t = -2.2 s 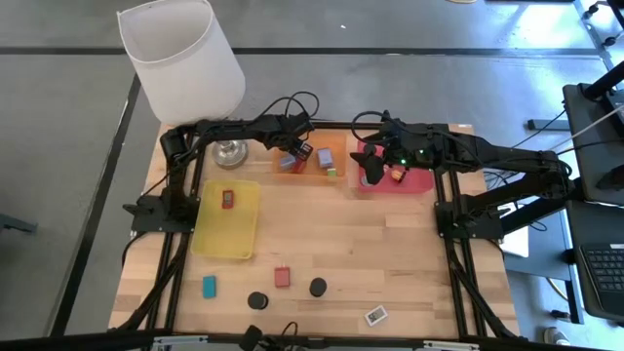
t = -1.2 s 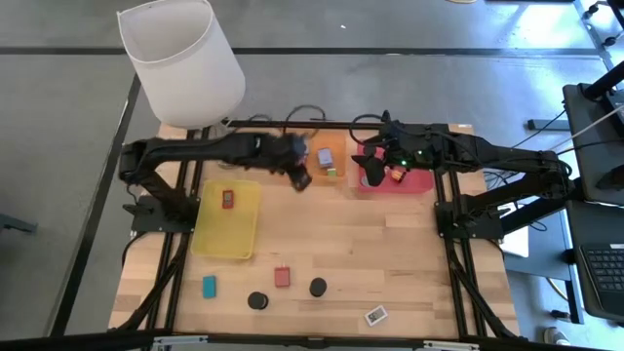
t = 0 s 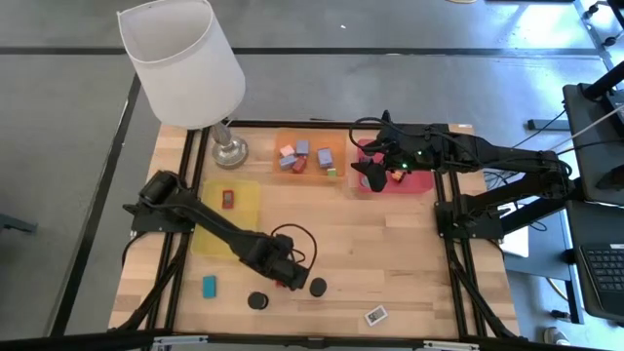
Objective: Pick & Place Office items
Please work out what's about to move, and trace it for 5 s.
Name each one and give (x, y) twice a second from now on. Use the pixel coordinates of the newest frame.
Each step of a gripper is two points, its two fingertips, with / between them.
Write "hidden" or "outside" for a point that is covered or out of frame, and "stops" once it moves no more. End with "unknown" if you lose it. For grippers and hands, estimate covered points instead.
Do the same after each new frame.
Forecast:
red block: (282, 277) hidden hidden hidden (323, 235) hidden hidden (315, 146) (311, 156) hidden hidden
robot's left gripper: (277, 269)/(295, 277) (272, 275)/(292, 278) (272, 274)/(290, 277) (276, 275)/(288, 277) (315, 233)/(327, 241) (318, 168)/(329, 176) (302, 131)/(315, 136) (294, 128)/(307, 132) (288, 144)/(300, 147) (284, 152)/(296, 154) (289, 150)/(303, 154)

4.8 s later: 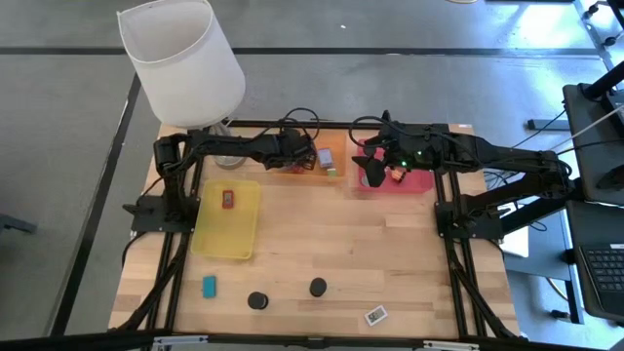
robot's left gripper: (288, 150)/(301, 154) (297, 146)/(312, 151) (311, 190)/(321, 200) (260, 256)/(273, 264) (218, 283)/(234, 287) (196, 279)/(212, 283) (201, 284)/(216, 288) (200, 281)/(216, 284) (203, 282)/(215, 284) (208, 288)/(218, 290) (244, 279)/(252, 281)

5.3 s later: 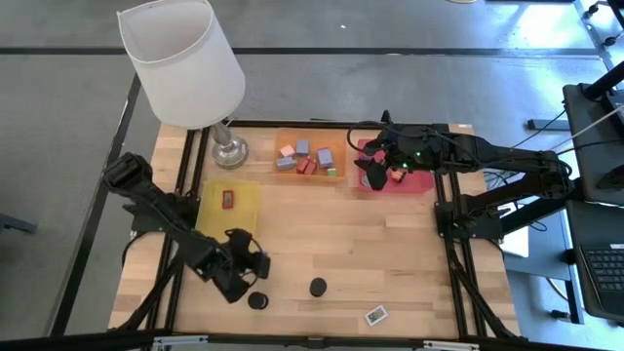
teal eraser: hidden (270, 214) (255, 203) (247, 194) hidden hidden hidden hidden hidden (228, 225) (228, 225)
robot's left gripper: (261, 256)/(269, 259) (270, 215)/(278, 217) (248, 203)/(258, 204) (231, 186)/(241, 187) (217, 208)/(227, 210) (226, 219)/(236, 223) (224, 221)/(235, 225) (221, 221)/(234, 227) (236, 201)/(251, 205) (260, 191)/(273, 196) (282, 199)/(292, 207)
robot's right gripper: (354, 161)/(366, 145) (354, 161)/(366, 145) (355, 161)/(366, 144) (356, 157)/(368, 140) (356, 157)/(368, 140) (356, 157)/(368, 140) (356, 157)/(368, 140) (355, 159)/(367, 142) (369, 214)/(372, 197) (387, 266)/(376, 243) (403, 310)/(388, 289)

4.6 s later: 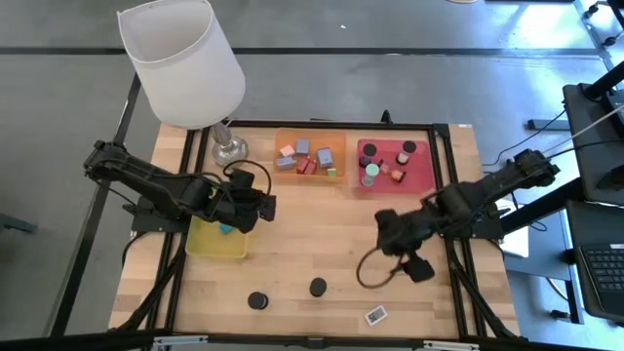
white eraser with barcode: (375, 315) (375, 315) hidden hidden hidden (369, 230) (354, 215) (343, 206) (340, 208) hidden hidden
robot's left gripper: (263, 192)/(276, 197) (283, 201)/(293, 209) (282, 213)/(290, 223) (281, 216)/(289, 227) (282, 216)/(290, 227) (293, 217)/(298, 226) (304, 212)/(311, 216) (323, 203)/(331, 202) (334, 211)/(342, 210) (329, 211)/(337, 211) (331, 213)/(335, 213)
robot's right gripper: (390, 272)/(378, 249) (399, 314)/(384, 292) (385, 328)/(376, 305) (382, 322)/(373, 301) (379, 317)/(375, 306) (374, 274)/(375, 262) (352, 218)/(356, 207) (342, 214)/(344, 203) (339, 218)/(340, 207) stops

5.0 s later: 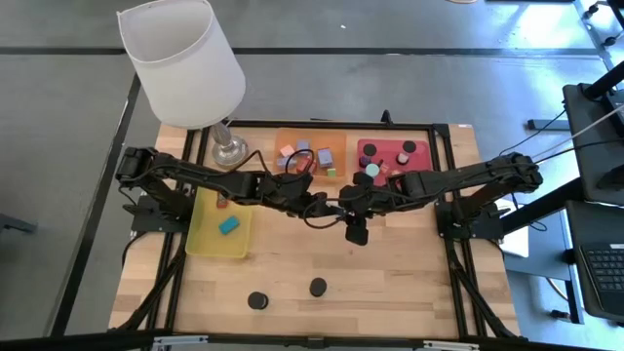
white eraser with barcode: hidden hidden hidden (332, 214) (283, 212) (234, 210) hidden hidden hidden hidden (217, 208)
robot's left gripper: (331, 213)/(335, 213) (329, 216)/(333, 215) (329, 215)/(332, 215) (327, 216)/(330, 216) (290, 240)/(293, 241) (217, 212)/(221, 214) (222, 199)/(226, 200) (221, 203)/(226, 204) (222, 202)/(229, 204) (239, 203)/(249, 207) (275, 214)/(283, 219)
robot's right gripper: (337, 218)/(339, 207) (336, 219)/(338, 207) (335, 223)/(339, 204) (354, 224)/(357, 203) (373, 209)/(378, 189) (371, 200)/(378, 180) (371, 195)/(379, 175) (369, 189)/(378, 169) (367, 189)/(377, 169) (360, 197)/(368, 177) (342, 255)/(332, 232)

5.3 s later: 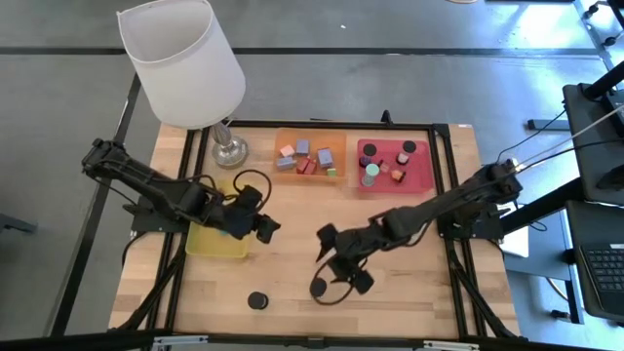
black-capped bottle: (318, 287) (318, 287) (318, 287) (318, 287) (318, 287) (318, 287) (318, 287) (317, 287) (349, 245) (381, 203) (400, 178)
robot's left gripper: (273, 221)/(281, 226) (268, 224)/(275, 230) (266, 221)/(273, 227) (267, 217)/(274, 223) (267, 215)/(275, 220) (267, 214)/(275, 220) (266, 214)/(274, 220) (266, 214)/(274, 220) (266, 214)/(274, 219) (266, 208)/(275, 213) (266, 194)/(275, 199)
robot's right gripper: (332, 280)/(318, 260) (318, 295)/(308, 273) (314, 302)/(305, 277) (322, 304)/(310, 276) (322, 305)/(309, 278) (321, 300)/(309, 273) (319, 299)/(309, 273) (317, 293)/(311, 278) (328, 242)/(326, 227) (374, 183)/(378, 170) (406, 172)/(415, 162)

